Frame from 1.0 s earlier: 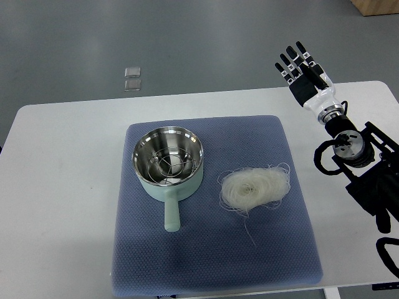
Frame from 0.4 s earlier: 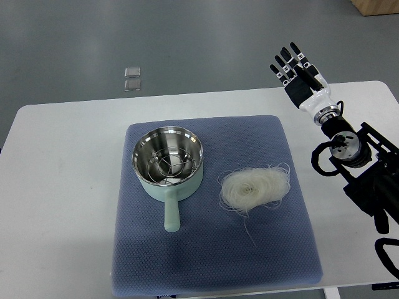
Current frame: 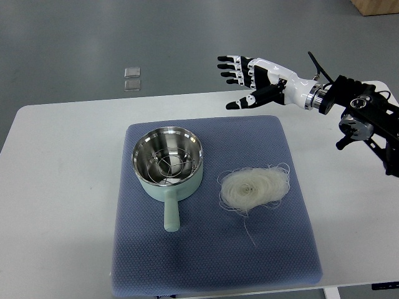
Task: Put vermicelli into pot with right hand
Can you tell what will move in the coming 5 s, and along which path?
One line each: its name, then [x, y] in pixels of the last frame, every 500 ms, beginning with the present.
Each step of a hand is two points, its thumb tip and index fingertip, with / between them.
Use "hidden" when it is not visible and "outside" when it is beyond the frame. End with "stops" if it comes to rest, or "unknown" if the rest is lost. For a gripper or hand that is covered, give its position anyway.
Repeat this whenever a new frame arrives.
white vermicelli bundle: [255, 188] [255, 188] [255, 188] [254, 189] [259, 191] [269, 136] [248, 76] [165, 120] [168, 148] [166, 153] [168, 159]
right robot hand: [227, 107]/[218, 59] [269, 143]/[232, 109] [269, 178]/[234, 141] [265, 209]/[233, 172] [256, 200]/[242, 173] [266, 141]/[255, 114] [245, 82]/[232, 49] [161, 124]/[147, 97] [163, 153]/[150, 130] [166, 151]/[147, 121] [188, 103]/[168, 59]

